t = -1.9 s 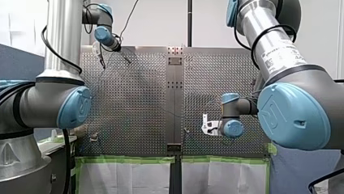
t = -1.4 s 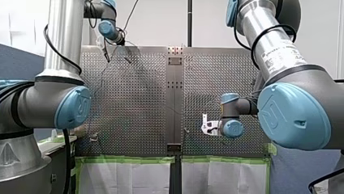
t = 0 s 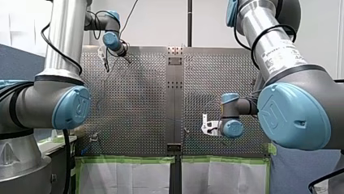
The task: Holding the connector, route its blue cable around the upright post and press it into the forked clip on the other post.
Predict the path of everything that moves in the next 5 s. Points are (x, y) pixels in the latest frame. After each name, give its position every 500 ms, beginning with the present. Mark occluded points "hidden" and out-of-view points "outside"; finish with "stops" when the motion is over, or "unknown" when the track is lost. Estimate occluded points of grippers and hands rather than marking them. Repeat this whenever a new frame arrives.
thin blue cable with connector: (145, 90) (144, 93) (143, 95) stops
robot's left gripper: (123, 53) (122, 57) (120, 61) (119, 66) (117, 69) (117, 72) (117, 69) (116, 69) (112, 68) (107, 51) (111, 34)

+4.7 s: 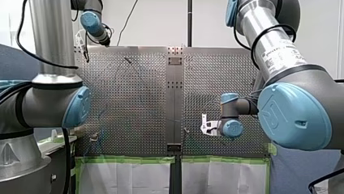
robot's left gripper: (106, 42) (116, 37) (118, 48) (117, 52) (115, 53) (116, 52) (125, 52) (135, 55) (143, 57) (148, 57) (144, 58)

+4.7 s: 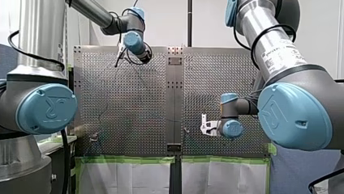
robot's left gripper: (147, 59) (142, 58) (144, 59) (143, 65) (141, 66) (141, 66) (140, 70) (138, 75) (138, 79) (137, 84) (135, 89)

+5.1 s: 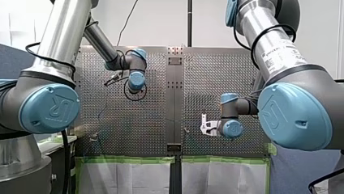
robot's left gripper: (135, 90) (136, 94) (137, 101) (140, 102) (143, 110) (147, 111) (148, 113) (153, 119) (156, 120) (159, 119) (164, 123)
robot's right gripper: (216, 128) (216, 128) (216, 128) (216, 128) (216, 128) (215, 128) (213, 127) (212, 127) (212, 127) stops

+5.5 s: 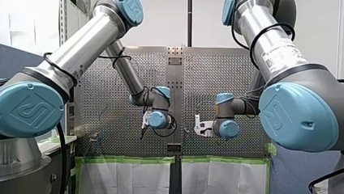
thin blue cable with connector: (144, 98) (144, 98) (144, 99) (144, 99) (144, 99) (144, 99) (144, 99) (144, 101) (145, 103) stops
robot's left gripper: (171, 123) (172, 124) (170, 125) (169, 125) (169, 124) (167, 125) (169, 126) (170, 128) (173, 136) (176, 135) (178, 135)
robot's right gripper: (207, 127) (205, 127) (203, 127) (203, 127) (203, 127) (205, 128) (206, 130) (208, 132) (211, 136) (214, 136) (217, 134)

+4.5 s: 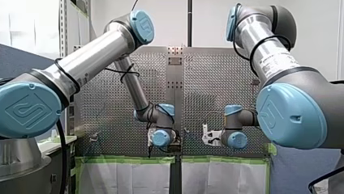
robot's right gripper: (214, 136) (217, 134) (217, 133) (222, 139) (222, 138) (222, 136) (223, 134) (226, 131) stops

